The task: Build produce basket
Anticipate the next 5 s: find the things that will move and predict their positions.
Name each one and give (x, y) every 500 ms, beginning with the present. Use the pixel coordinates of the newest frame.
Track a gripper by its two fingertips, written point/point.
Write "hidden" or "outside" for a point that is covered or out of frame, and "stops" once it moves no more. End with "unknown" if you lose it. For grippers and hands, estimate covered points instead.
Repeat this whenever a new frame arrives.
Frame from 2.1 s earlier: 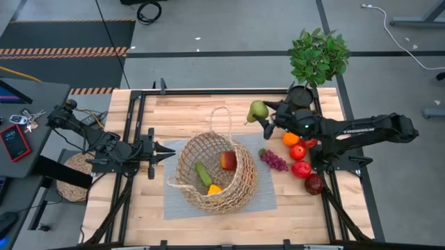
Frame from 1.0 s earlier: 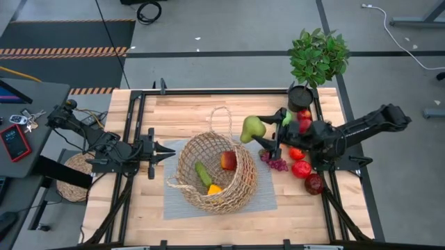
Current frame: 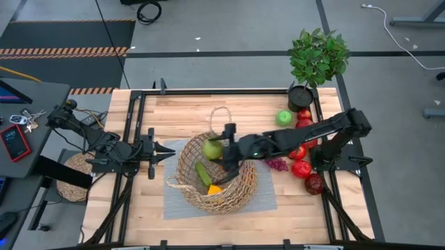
green pear: (212, 149) (203, 151) (203, 150) (202, 149) (203, 150) (205, 155) (207, 160) (207, 167) stops
green cucumber: (203, 174) (203, 174) (203, 174) (203, 174) (203, 174) (203, 174) (204, 175) (201, 179) stops
robot's right gripper: (211, 159)/(209, 141) (206, 160)/(198, 148) (206, 156)/(197, 149) (206, 158)/(197, 148) (206, 164)/(200, 147) (208, 168)/(204, 151) (210, 170)/(205, 153) (208, 166)/(203, 146) (210, 139)/(211, 117) (245, 138)/(248, 118) (260, 147)/(265, 129)

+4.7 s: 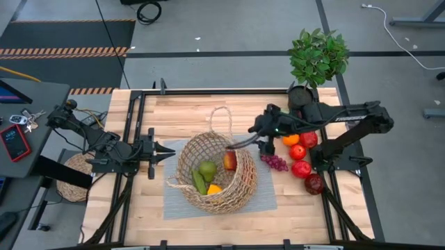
orange: (291, 138) (291, 138) (291, 138) (292, 137) (292, 136) (283, 132) (257, 120) (248, 108) (238, 122) (227, 132) (216, 137)
robot's right gripper: (253, 143)/(256, 124) (266, 147)/(272, 132) (279, 144)/(290, 132) (287, 143)/(297, 131) (286, 144)/(295, 132) (278, 141)/(285, 131) (252, 127)/(258, 115) (241, 113)/(249, 100) (234, 137)/(232, 119) (225, 146)/(225, 127) (212, 147)/(212, 131)

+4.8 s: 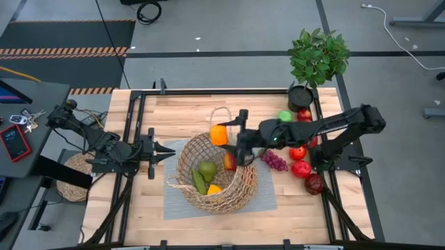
orange: (219, 135) (212, 140) (204, 146) (200, 153) (204, 163) (211, 165) (219, 171) (221, 174) stops
robot's right gripper: (217, 144)/(218, 125) (206, 149)/(204, 138) (204, 151)/(202, 142) (201, 161)/(197, 146) (206, 172)/(200, 158) (216, 174)/(209, 160) (216, 171)/(209, 152) (208, 152)/(206, 131) (240, 142)/(241, 122) (263, 133)/(272, 117) (272, 121)/(285, 110)

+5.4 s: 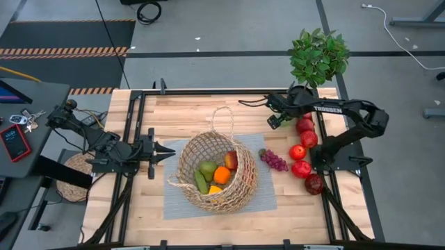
green apple: (284, 118) (284, 118) (274, 111) (250, 106) (241, 125) (240, 137) (240, 149) (232, 158) (211, 163) (206, 159) (213, 158)
robot's right gripper: (276, 120)/(289, 111) (276, 123)/(288, 113) (269, 118)/(280, 109) (245, 111)/(254, 96) (239, 141)/(245, 118) (249, 159)/(245, 134) (247, 167)/(239, 144) (236, 169)/(229, 147) (213, 172)/(207, 152) (210, 169)/(206, 153) (219, 167)/(216, 150)

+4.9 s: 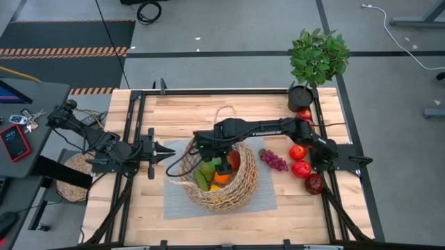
red apple: (308, 140) (308, 140) (308, 140) (308, 140) (308, 140) (307, 139) (307, 139) (294, 134) (278, 128) (254, 134) (230, 140)
dark red pomegranate: (305, 126) (305, 126) (305, 126) hidden hidden hidden (298, 126) (289, 123) (277, 120) (274, 109) (270, 99)
robot's right gripper: (219, 170)/(216, 153) (219, 155)/(217, 134) (245, 151)/(247, 131) (276, 159)/(283, 143) (297, 146)/(310, 135) (302, 142)/(316, 132) (299, 144)/(312, 134) (297, 144)/(309, 135) (271, 133)/(282, 123) (245, 130)/(252, 116) (232, 148)/(231, 127)

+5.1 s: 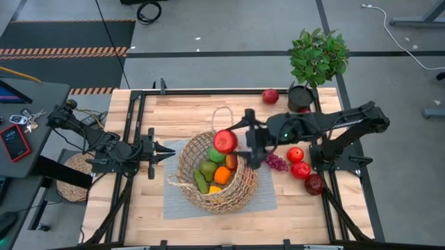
red apple: (225, 141) (210, 143) (195, 145) (201, 158) (212, 162) (217, 161) (221, 161) stops
robot's right gripper: (228, 152)/(226, 130) (215, 153)/(210, 137) (199, 155)/(196, 138) (206, 167)/(198, 152) (218, 172)/(210, 156) (218, 171)/(213, 152) (216, 136)/(220, 115) (247, 111)/(258, 97) (254, 108)/(265, 97) (257, 97)/(272, 92) (255, 98)/(269, 94)

